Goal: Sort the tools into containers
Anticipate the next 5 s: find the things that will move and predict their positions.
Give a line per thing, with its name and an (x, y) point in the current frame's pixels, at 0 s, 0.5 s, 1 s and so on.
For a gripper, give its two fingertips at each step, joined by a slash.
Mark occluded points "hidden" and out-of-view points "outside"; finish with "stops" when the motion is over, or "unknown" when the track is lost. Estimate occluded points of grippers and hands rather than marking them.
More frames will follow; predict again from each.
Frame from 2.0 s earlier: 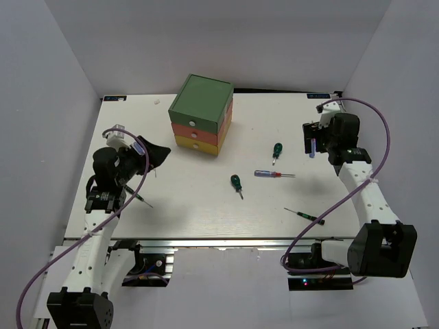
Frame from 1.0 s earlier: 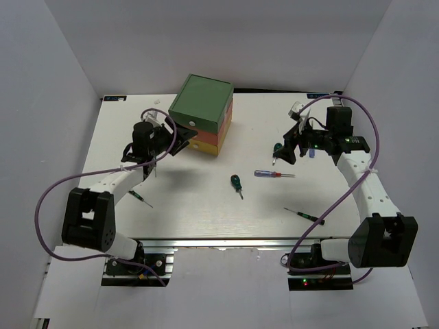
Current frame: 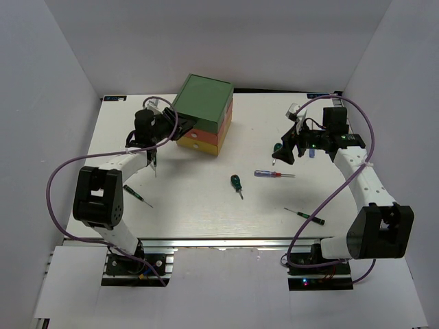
green drawer: (193, 121) (192, 121) (186, 131) stops
stubby green screwdriver with orange cap: (237, 185) (237, 185) (237, 185) (237, 185) (237, 185) (238, 183) (237, 170) (229, 151) hidden hidden (186, 130)
robot's left gripper: (191, 125)/(194, 121) (191, 124)/(192, 121) (180, 144)/(182, 141) (178, 149)/(185, 141) (154, 148)/(169, 141) (144, 163)/(160, 154) (145, 168)/(161, 159) (145, 170)/(161, 161) (146, 172)/(161, 165) (154, 172)/(168, 164) (181, 144)/(195, 143)
robot's right gripper: (273, 154)/(282, 138) (273, 154)/(282, 138) (269, 162)/(278, 147) (244, 179)/(256, 166) (230, 181)/(243, 172) (233, 182)/(239, 178) (231, 172)/(234, 164) (208, 141)/(210, 131) (180, 126)/(183, 116) (180, 133)/(187, 113) (234, 112)/(244, 89)

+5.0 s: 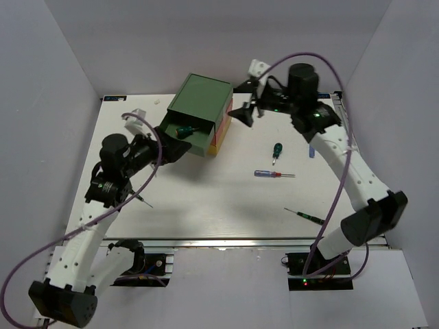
stubby green screwdriver: (276, 152) (276, 152) (276, 152) (276, 152) (276, 152) (260, 139) (233, 117) (191, 120) (187, 125) (205, 136) (205, 136)
robot's left gripper: (177, 145)/(191, 143) (247, 132)/(264, 136) (274, 142)/(289, 147) (271, 144)/(283, 148) (272, 150)/(278, 152) (264, 145)/(270, 147) (249, 111)/(255, 111) (188, 124)/(192, 120) (183, 129)/(187, 123) (182, 126)/(188, 117) (171, 121)/(174, 120)
robot's right gripper: (227, 112)/(237, 89) (283, 133)/(297, 120) (300, 124)/(320, 116) (305, 121)/(326, 115) (304, 120)/(325, 115) (302, 123)/(322, 118) (296, 127)/(314, 121) (289, 131)/(305, 124) (288, 131)/(303, 125) (285, 133)/(300, 126) (252, 145)/(257, 128)

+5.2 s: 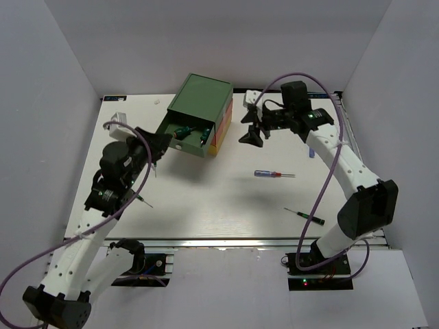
green drawer: (185, 134) (185, 134) (185, 134) (187, 130) (191, 124) (193, 121) stops
robot's left gripper: (169, 135)/(171, 134) (175, 163)/(176, 162) (178, 161)/(179, 160) (183, 143)/(183, 143) (185, 130)/(186, 129) (188, 124)/(189, 123) (182, 134)/(188, 127) (190, 144)/(195, 138) (193, 135)/(196, 130) (194, 135)/(197, 131) (193, 137)/(195, 134)
robot's right gripper: (238, 139)/(241, 121) (208, 126)/(212, 116) (211, 117)/(214, 112) (211, 115)/(214, 109) (213, 116)/(217, 111) (228, 115)/(232, 109) (253, 124)/(261, 112) (265, 138)/(271, 129) (268, 137)/(274, 128) stops

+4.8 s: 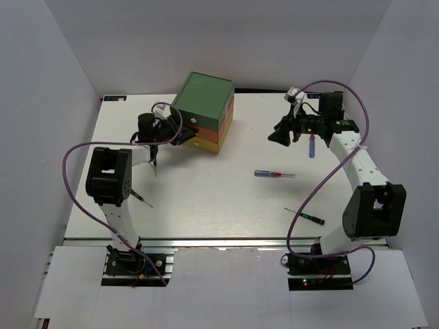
red drawer: (196, 132) (193, 140) (192, 142) stops
blue and red screwdriver: (272, 174) (272, 174) (272, 174) (272, 174) (272, 174) (267, 172) (229, 148) (199, 136) (190, 132) hidden hidden
robot's left gripper: (195, 133)/(196, 131) (189, 150)/(190, 148) (186, 156)/(192, 149) (180, 154)/(188, 146) (162, 162)/(175, 155) (147, 170)/(162, 160) (143, 173)/(158, 163) (139, 177)/(154, 166) (139, 178)/(153, 167) (139, 177)/(154, 165) (133, 165)/(146, 152)
robot's right gripper: (268, 137)/(275, 128) (270, 141)/(276, 132) (270, 150)/(276, 136) (267, 179)/(267, 161) (266, 179)/(265, 168) (264, 177)/(264, 173) (208, 146)/(208, 142) (183, 133)/(184, 129) (183, 138)/(187, 130) (184, 144)/(188, 131) (228, 132)/(233, 114)

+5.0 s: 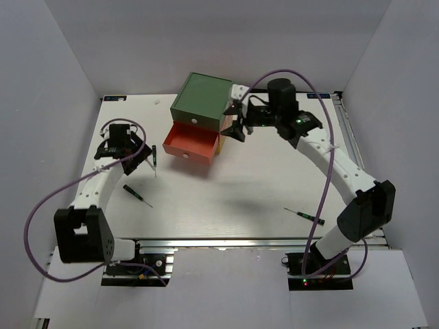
blue and red screwdriver: (143, 154) (144, 156) (144, 156) (139, 160) (138, 156) (163, 149) (189, 144) (192, 139) (193, 141) (184, 147) (183, 147)
robot's left gripper: (135, 166)/(148, 154) (133, 157)/(145, 146) (132, 155)/(141, 147) (131, 156)/(135, 153) (130, 153)/(133, 150) (156, 141)/(158, 137) (182, 138)/(184, 134) (183, 134)/(186, 128) (182, 129)/(188, 120) (162, 132)/(177, 124) (156, 163)/(170, 154)
robot's right gripper: (220, 132)/(223, 114) (265, 147)/(273, 133) (272, 148)/(280, 135) (273, 149)/(281, 137) (273, 149)/(282, 136) (273, 150)/(282, 137) (274, 149)/(282, 137) (275, 150)/(284, 138) (281, 142)/(294, 134) (302, 143)/(319, 142) (313, 145)/(322, 146)

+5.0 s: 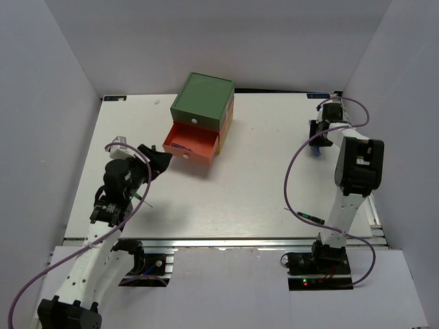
red drawer: (191, 143) (191, 143) (191, 143) (191, 143) (191, 143) (191, 143) (191, 143) (191, 143) (191, 143) (192, 141) (196, 135)
blue and red screwdriver: (314, 141) (311, 136) (296, 117) (230, 118) (185, 130) (186, 131) (195, 144) (196, 146) (196, 146) (196, 146) hidden
robot's left gripper: (156, 163)/(170, 154) (157, 167)/(170, 157) (161, 174)/(173, 163) (161, 173)/(173, 163) (155, 181)/(166, 169) (155, 182)/(166, 170) (161, 186)/(171, 173) (171, 185)/(179, 174) (176, 179)/(184, 169) (183, 162)/(187, 157) (189, 145)/(192, 141)
robot's right gripper: (313, 145)/(321, 145) (313, 145)/(317, 145) (300, 130)/(304, 129) (233, 126)/(235, 122) (195, 138)/(196, 134) (196, 140)/(198, 136) (192, 144)/(196, 133) (195, 133)/(196, 117) (205, 124)/(207, 111) (206, 118)/(207, 114) (206, 118)/(207, 115)

